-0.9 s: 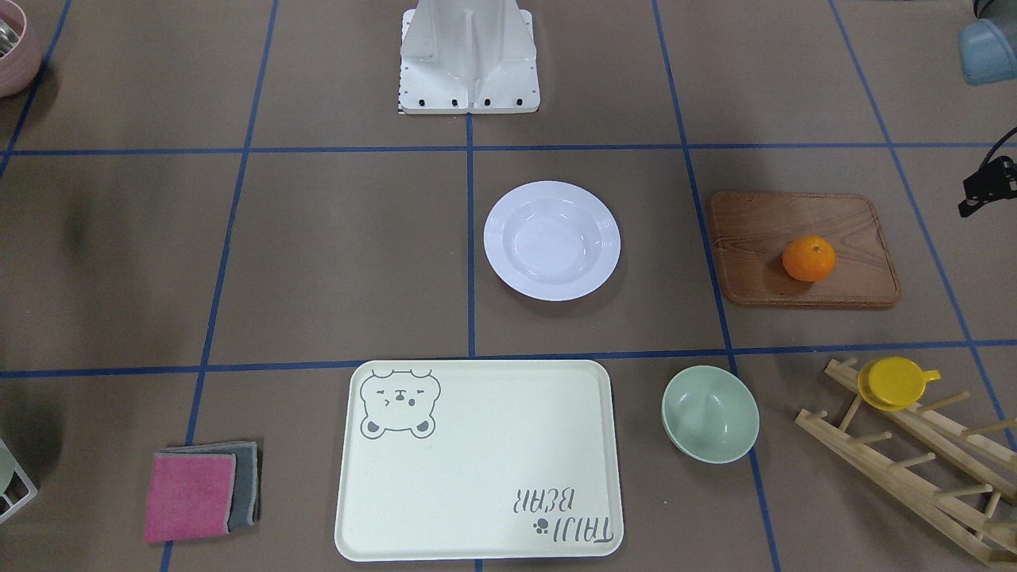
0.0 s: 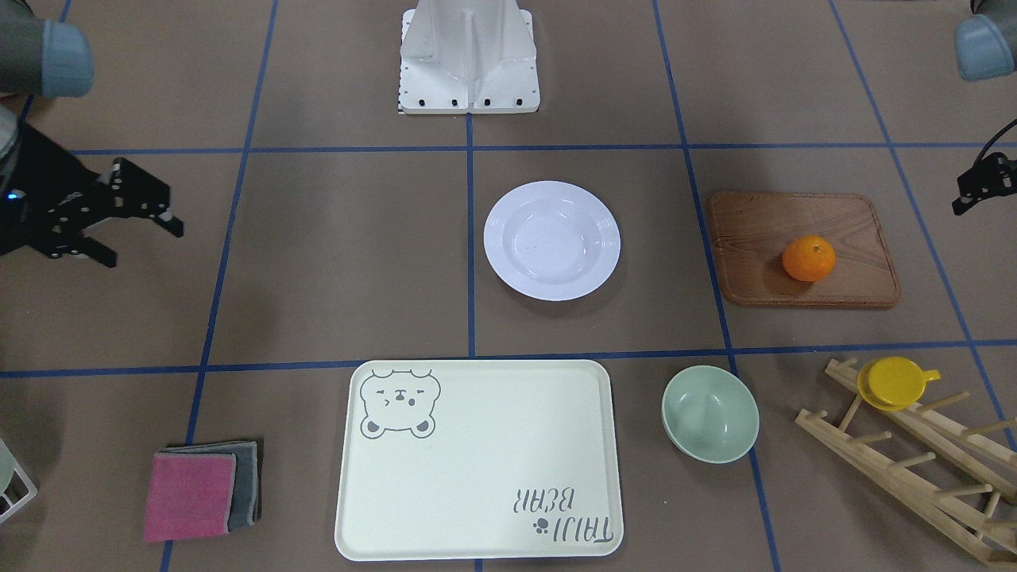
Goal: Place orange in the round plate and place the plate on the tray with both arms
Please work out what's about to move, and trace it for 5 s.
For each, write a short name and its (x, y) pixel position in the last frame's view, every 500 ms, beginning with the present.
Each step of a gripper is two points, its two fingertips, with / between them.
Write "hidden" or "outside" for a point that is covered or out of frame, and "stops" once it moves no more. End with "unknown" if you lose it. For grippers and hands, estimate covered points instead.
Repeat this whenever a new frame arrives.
orange: (809, 257) (809, 257) (809, 257) (809, 257) (809, 257) (808, 257) (802, 258) (773, 256) (696, 246) (597, 227) (588, 232)
robot's left gripper: outside/(959, 210) (973, 229)/(914, 227) (914, 230)/(861, 231) (860, 237)/(808, 240) (848, 247)/(798, 251) (840, 260)/(791, 264) (827, 264)/(782, 268) (809, 262)/(771, 265) (716, 249)/(676, 256) (623, 229)/(585, 238) (600, 229)/(562, 238)
robot's right gripper: (178, 234)/(115, 263) (344, 209)/(295, 234) (423, 186)/(379, 208) (442, 182)/(397, 204) (448, 182)/(403, 203) (449, 182)/(404, 203) (449, 182)/(404, 203) (460, 184)/(416, 206) (484, 215)/(446, 236) (501, 232)/(465, 249) (511, 231)/(475, 247)

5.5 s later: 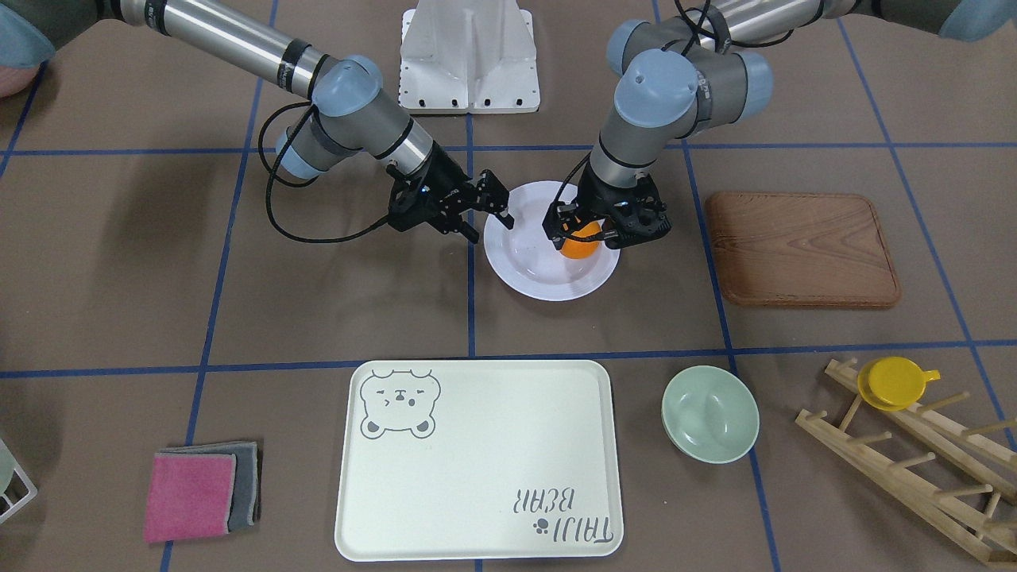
orange: (578, 237) (580, 239) (581, 240) (582, 266) (583, 328) (553, 395) (507, 465) (497, 467) (491, 462) stops
white round plate: (551, 240) (556, 239) (560, 239) (563, 259) (563, 312) (535, 374) (494, 440) (489, 445) stops
robot's left gripper: (605, 233)/(563, 243) (622, 228)/(572, 237) (663, 232)/(612, 240) (724, 235)/(670, 238) (821, 246)/(762, 241) (865, 255)/(803, 248) (872, 257)/(810, 249) (878, 257)/(815, 250) (886, 258)/(823, 251) (969, 247)/(902, 236) outside/(961, 220)
robot's right gripper: (512, 227)/(479, 241) (514, 223)/(484, 237) (512, 223)/(506, 226) (518, 221)/(516, 222) (518, 253)/(517, 253) (483, 343)/(483, 343) (462, 383)/(460, 382) (459, 386)/(438, 377) (409, 334)/(353, 332) (171, 309)/(85, 315) outside

